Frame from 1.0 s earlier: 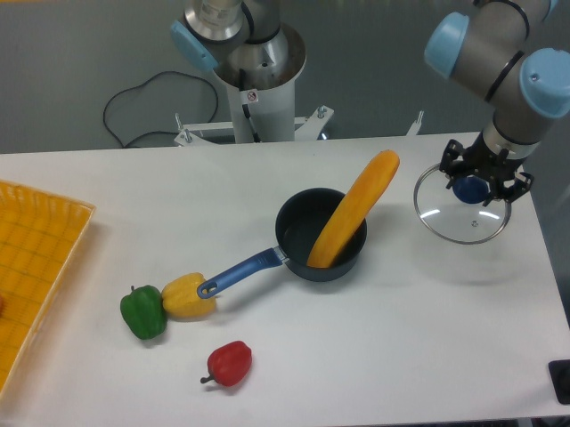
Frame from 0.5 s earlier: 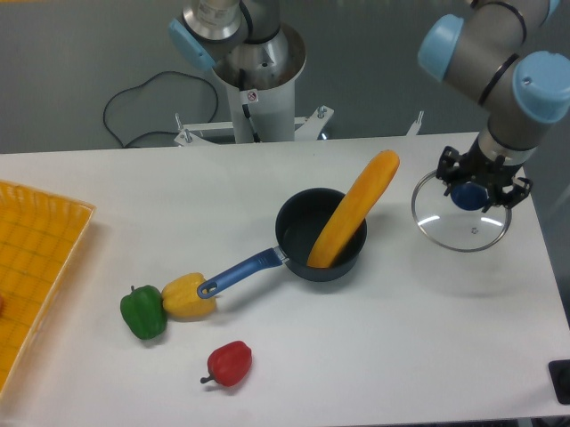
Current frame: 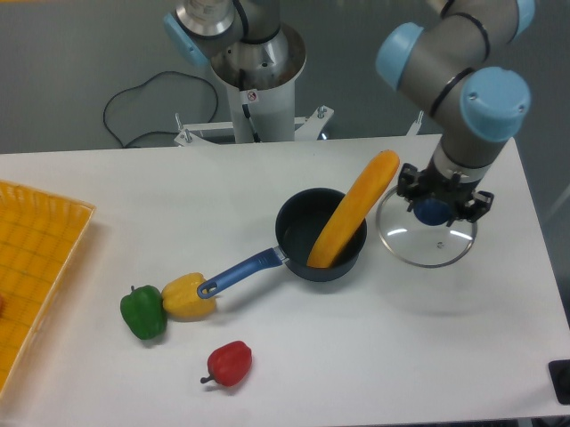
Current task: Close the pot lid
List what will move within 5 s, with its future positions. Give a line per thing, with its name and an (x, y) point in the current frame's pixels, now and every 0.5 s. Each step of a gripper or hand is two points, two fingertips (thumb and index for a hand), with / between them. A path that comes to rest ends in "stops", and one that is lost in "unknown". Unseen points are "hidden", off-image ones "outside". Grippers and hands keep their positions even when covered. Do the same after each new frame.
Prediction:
glass lid with blue knob: (426, 226) (388, 229) (358, 226) (344, 219) (333, 217) (328, 213) (336, 213) (344, 214) (339, 216) (335, 219) (333, 223)
gripper: (440, 220)/(413, 211) (399, 231)/(373, 222) (366, 221)/(340, 211) (356, 213)/(330, 204) (338, 217)/(313, 209) (333, 213)/(309, 205) (342, 214)/(318, 206) (351, 215)/(327, 208) (347, 216)/(323, 210) (340, 221)/(316, 215) (339, 229)/(314, 223)

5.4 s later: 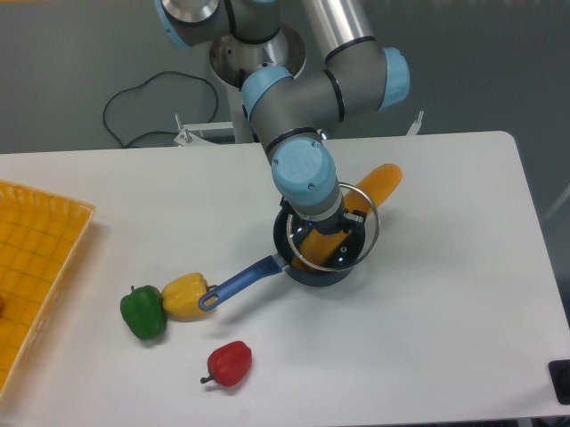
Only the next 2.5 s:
human hand: outside outside outside outside (210, 423)/(211, 407) (226, 305)/(243, 272)
gripper: (343, 230)/(310, 221) (347, 229)/(305, 218) (351, 227)/(303, 215) (344, 218)/(294, 205) (389, 203)/(338, 191) (463, 192)/(417, 167)

